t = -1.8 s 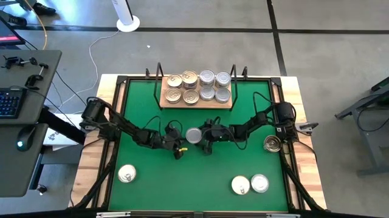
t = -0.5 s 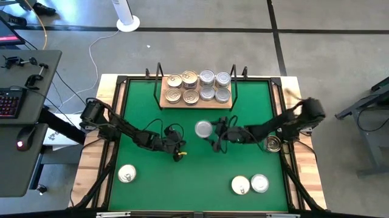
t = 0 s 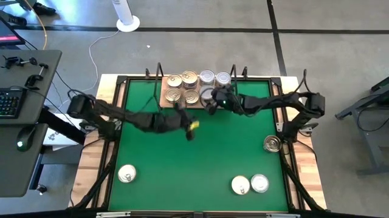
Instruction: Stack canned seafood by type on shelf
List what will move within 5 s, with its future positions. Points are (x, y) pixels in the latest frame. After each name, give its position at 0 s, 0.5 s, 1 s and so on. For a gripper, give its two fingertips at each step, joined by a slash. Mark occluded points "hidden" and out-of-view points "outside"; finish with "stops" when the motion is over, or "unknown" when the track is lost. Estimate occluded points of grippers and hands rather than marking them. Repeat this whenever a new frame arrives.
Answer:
robot's left gripper: (199, 117)/(199, 118) (203, 93)/(203, 93) (204, 91)/(204, 91) (205, 91)/(205, 91) (204, 93)/(204, 93) (204, 93)/(204, 93) (206, 94)/(206, 94) (198, 92)/(198, 92) (168, 104)/(168, 104) (132, 164)/(132, 164) (132, 175)/(132, 175)
robot's right gripper: (204, 100)/(213, 91) (204, 98)/(213, 89) (203, 99)/(212, 89) (202, 99)/(210, 88) (203, 99)/(211, 88) (206, 96)/(214, 85) (207, 98)/(215, 86) (204, 103)/(212, 90) (201, 132)/(205, 115) (201, 137)/(204, 120) (201, 137)/(204, 120)

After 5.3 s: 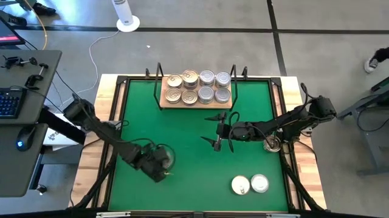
gold pull-tab can: (165, 159) (173, 151) (173, 151) (177, 146) (181, 142) (183, 142) (185, 142) (187, 143) (182, 142) (182, 144) (185, 145)
robot's left gripper: (162, 163)/(162, 163) (165, 154)/(166, 156) (161, 150)/(166, 162) (168, 144)/(175, 154) (173, 140)/(180, 150) (178, 138)/(185, 150) (183, 137)/(189, 149) (181, 139)/(188, 150) (176, 138)/(182, 150) (176, 143)/(181, 156) (178, 140)/(184, 152)
robot's right gripper: (200, 137)/(204, 120) (201, 138)/(205, 121) (201, 138)/(205, 121) (199, 142)/(202, 127) (189, 135)/(196, 122) (187, 135)/(192, 123) (188, 136)/(193, 125) stops

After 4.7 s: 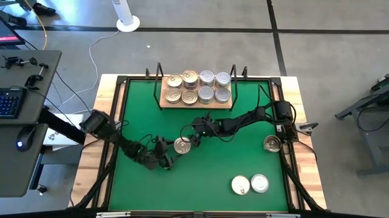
robot's left gripper: (177, 142)/(182, 155) (181, 139)/(187, 151) (182, 139)/(188, 151) (182, 138)/(188, 150) (184, 141)/(189, 154) (186, 143)/(191, 155) (186, 142)/(191, 155) (187, 140)/(192, 153) (179, 141)/(185, 154) stops

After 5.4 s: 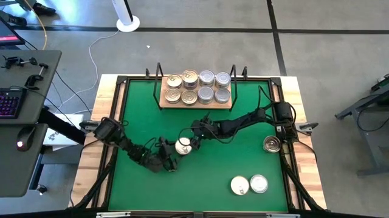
gold pull-tab can: (184, 146) (184, 145) (185, 147) (186, 147) (187, 146) (188, 146) (189, 146) (189, 145) (183, 129) (179, 93) (176, 76)
robot's left gripper: (181, 142)/(186, 153) (178, 144)/(183, 154) (180, 144)/(186, 157) (181, 144)/(186, 157) (181, 143)/(187, 156) (185, 142)/(190, 155) (189, 140)/(194, 154) (186, 140)/(192, 152) (182, 133)/(190, 145) (171, 85)/(182, 95) (171, 74)/(184, 79)
robot's right gripper: (188, 140)/(194, 129) (193, 139)/(198, 128) (192, 139)/(198, 128) (194, 138)/(201, 127) (192, 138)/(199, 127) (191, 138)/(198, 127) (192, 138)/(199, 128) (194, 136)/(202, 125) (211, 134)/(219, 123) (217, 134)/(226, 123) (216, 134)/(225, 123)

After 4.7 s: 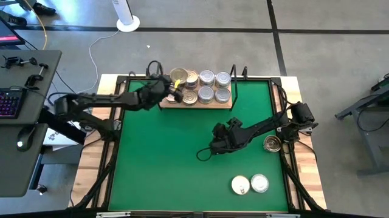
gold pull-tab can: (179, 77) (174, 76) (175, 74) (176, 72) (177, 71) (180, 80) (181, 88) (181, 93) (186, 105) (189, 113) (188, 115)
robot's left gripper: (173, 76)/(184, 84) (169, 76)/(182, 79) (164, 73)/(178, 75) (166, 75)/(180, 77) (171, 68)/(183, 75) (171, 78)/(184, 84) (166, 85)/(180, 89) (170, 89)/(183, 95) (177, 98)/(188, 107) (185, 112)/(193, 124) (183, 112)/(191, 123)
robot's right gripper: (217, 134)/(226, 123) (215, 133)/(224, 122) (214, 132)/(222, 121) (213, 133)/(221, 121) (213, 133)/(221, 121) (213, 133)/(220, 121) (213, 134)/(220, 122) (214, 130)/(221, 118) (218, 134)/(223, 121) (204, 135)/(203, 123) (192, 125)/(190, 117)

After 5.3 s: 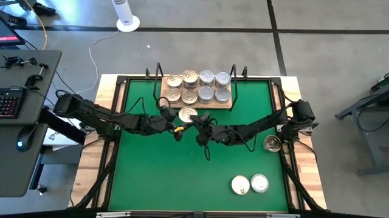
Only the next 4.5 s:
gold pull-tab can: (188, 115) (190, 115) (184, 103) (179, 92) (174, 80) stops
robot's left gripper: (184, 113)/(191, 124) (178, 112)/(185, 125) (158, 102)/(167, 114) (154, 99)/(165, 111) (154, 99)/(165, 111) (155, 99)/(165, 110) (155, 99)/(165, 110) (155, 99)/(165, 111) (155, 99)/(165, 111) (155, 102)/(165, 114)
robot's right gripper: (191, 121)/(190, 116) (193, 120)/(192, 116) (184, 107)/(182, 101) (175, 90)/(174, 83) (175, 83)/(174, 77) (177, 83)/(177, 75) (176, 84)/(175, 77) (175, 87)/(175, 77) (175, 89)/(174, 78) (184, 95)/(183, 84)

